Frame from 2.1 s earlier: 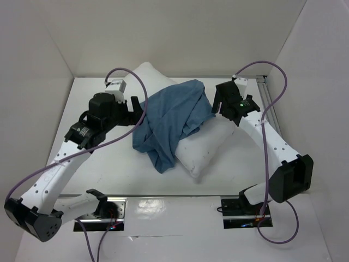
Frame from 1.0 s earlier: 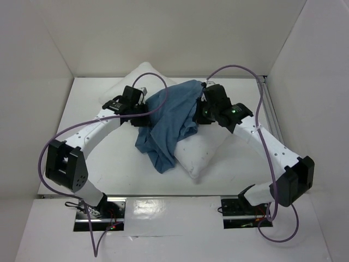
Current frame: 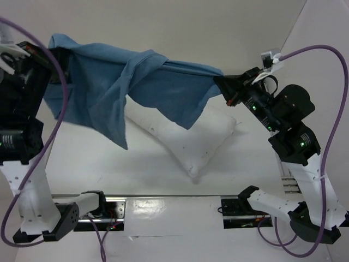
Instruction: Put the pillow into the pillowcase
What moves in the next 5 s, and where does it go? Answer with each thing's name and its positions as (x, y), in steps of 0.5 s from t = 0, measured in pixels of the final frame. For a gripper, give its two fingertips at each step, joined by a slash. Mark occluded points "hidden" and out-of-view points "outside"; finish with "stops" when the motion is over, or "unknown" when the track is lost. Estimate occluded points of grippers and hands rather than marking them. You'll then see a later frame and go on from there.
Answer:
white pillow: (171, 116) (171, 116) (171, 116) (171, 116) (171, 116) (171, 116) (171, 116) (170, 115) (183, 115) (220, 122) (204, 115)
blue pillowcase: (124, 86) (141, 99) (157, 111) (153, 101) (142, 92) (115, 99) (138, 129) (138, 129) (135, 123) (131, 112) (127, 113)
robot's left gripper: (67, 45)/(67, 45) (106, 92)/(121, 85) (131, 148)/(146, 143) (144, 130)/(144, 130) (65, 53)/(65, 53) (70, 50)/(82, 42) (105, 81)/(124, 77) (149, 119)/(163, 119) (149, 107)/(149, 107) (122, 92)/(128, 91) (139, 99)/(149, 100)
robot's right gripper: (216, 75)/(216, 75) (200, 93)/(200, 93) (207, 95)/(207, 95) (208, 97)/(208, 97) (214, 80)/(214, 80) (197, 99)/(197, 99) (207, 100)/(227, 99) (204, 123)/(220, 125) (219, 115)/(219, 115) (260, 118)/(271, 125) (217, 102)/(236, 107)

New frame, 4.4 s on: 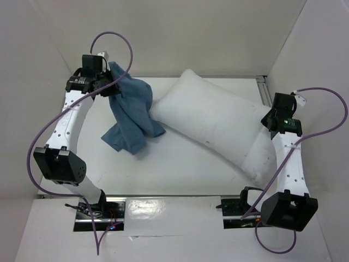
white pillow: (224, 123) (207, 116) (190, 110) (195, 112) (227, 124) (231, 126) stops
blue pillowcase: (131, 112) (128, 113) (124, 114) (123, 115) (124, 115) (124, 115) (124, 112) (123, 103) (136, 106) (139, 74) (139, 87)
robot's left gripper: (119, 91)/(120, 91) (140, 99)/(142, 99) (103, 123)/(117, 115) (105, 136)/(117, 127) (100, 133)/(112, 123) (98, 140)/(109, 130) (107, 136)/(107, 136) (68, 88)/(68, 88) (47, 74)/(47, 74) (49, 53)/(49, 53) (50, 108)/(57, 90)
robot's right gripper: (269, 122)/(269, 123) (221, 105)/(240, 111) (221, 91)/(241, 97) (187, 108)/(187, 108) (222, 110)/(235, 112) (146, 107)/(162, 101) (143, 119)/(143, 119) (151, 75)/(151, 75) (187, 83)/(187, 83) (188, 42)/(188, 42) (174, 115)/(183, 109)

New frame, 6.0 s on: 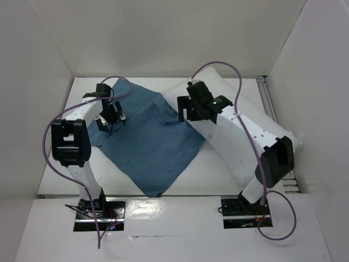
blue pillowcase: (145, 137) (145, 137) (123, 133) (122, 133) (122, 133) (122, 133) (122, 133) (120, 132) (120, 131) (121, 133) (122, 134)
robot's left gripper: (108, 131)/(123, 124) (97, 134)/(109, 126) (76, 143)/(87, 132) (82, 109)/(97, 99) (141, 123)/(156, 124) (167, 141)/(181, 143) (172, 138)/(175, 138) (164, 127)/(164, 127) (171, 135)/(172, 135) (171, 136)/(174, 136) (168, 139)/(179, 140)
robot's right gripper: (180, 118)/(197, 117) (176, 146)/(188, 144) (166, 131)/(166, 131) (153, 112)/(168, 109) (204, 91)/(223, 94) (224, 100)/(242, 106) (224, 100)/(242, 106) (213, 100)/(231, 103) (200, 102)/(219, 103) stops

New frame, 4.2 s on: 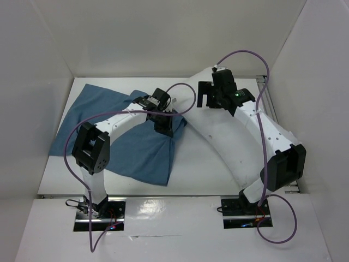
white pillow: (231, 126) (231, 126) (231, 126) (231, 126) (231, 126) (230, 126) (231, 126) (231, 125) (234, 121) (227, 136) (219, 147)
robot's left gripper: (172, 136)/(172, 136) (172, 137)/(172, 137) (171, 144)/(183, 147) (175, 144)/(175, 144) (158, 129)/(158, 129) (154, 125)/(154, 125) (150, 120)/(150, 120) (150, 120)/(150, 120) (146, 117)/(146, 117) (137, 105)/(137, 105) (134, 107)/(134, 107)
robot's right gripper: (199, 103)/(218, 103) (198, 103)/(217, 103) (203, 103)/(222, 104) (214, 103)/(233, 105) (204, 100)/(222, 101) (202, 103)/(202, 103) (210, 91)/(224, 89) (189, 100)/(198, 99) (212, 89)/(212, 89) (196, 133)/(196, 133) (198, 134)/(198, 134)

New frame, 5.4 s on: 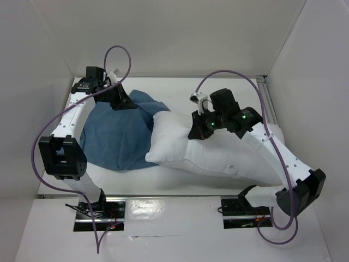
white pillow: (216, 146) (217, 149) (216, 144) (214, 138) (214, 140) (214, 143) (215, 142) (221, 133) (215, 124) (213, 127) (213, 127)
blue pillowcase: (119, 131) (120, 131) (119, 131) (118, 130) (117, 131) (117, 131) (117, 131) (118, 127) (117, 127) (114, 125) (112, 124)
robot's left gripper: (136, 107)/(136, 107) (138, 108)/(138, 108) (136, 115)/(136, 115) (139, 119)/(139, 119) (142, 116)/(142, 116) (144, 115)/(144, 115) (142, 116)/(142, 116) (139, 119)/(139, 119) (139, 122)/(139, 122) (141, 106)/(147, 103) (145, 111)/(159, 110)
robot's right gripper: (189, 136)/(189, 136) (190, 147)/(190, 147) (184, 128)/(184, 128) (186, 109)/(186, 109) (187, 116)/(188, 116) (155, 130)/(172, 116) (162, 142)/(162, 142) (178, 107)/(178, 107) (167, 106)/(167, 106) (162, 125)/(162, 125) (161, 124)/(161, 124)

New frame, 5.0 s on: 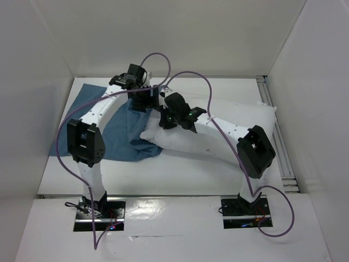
white pillow: (213, 127) (213, 127) (214, 127) (217, 126) (225, 120) (224, 121) (224, 120) (225, 118) (226, 115) (224, 115) (219, 120)
blue pillowcase: (112, 124) (112, 124) (113, 125) (114, 124) (115, 116) (115, 116) (115, 116) (115, 116) (115, 115) (113, 115) (111, 116)
robot's left gripper: (145, 111)/(159, 110) (151, 107)/(151, 107) (158, 87)/(158, 87) (166, 89)/(166, 89) (161, 91)/(172, 86) (135, 116)/(137, 114) (147, 131)/(154, 127) (154, 124)/(154, 124) (152, 126)/(152, 126) (154, 120)/(154, 120) (150, 118)/(161, 117)
robot's right gripper: (161, 124)/(161, 124) (162, 123)/(162, 123) (165, 127)/(165, 127) (169, 122)/(169, 122) (172, 115)/(172, 115) (172, 113)/(172, 113) (172, 113)/(172, 113) (175, 108)/(175, 108) (179, 96)/(179, 96) (175, 105)/(175, 105) (168, 115)/(168, 115)

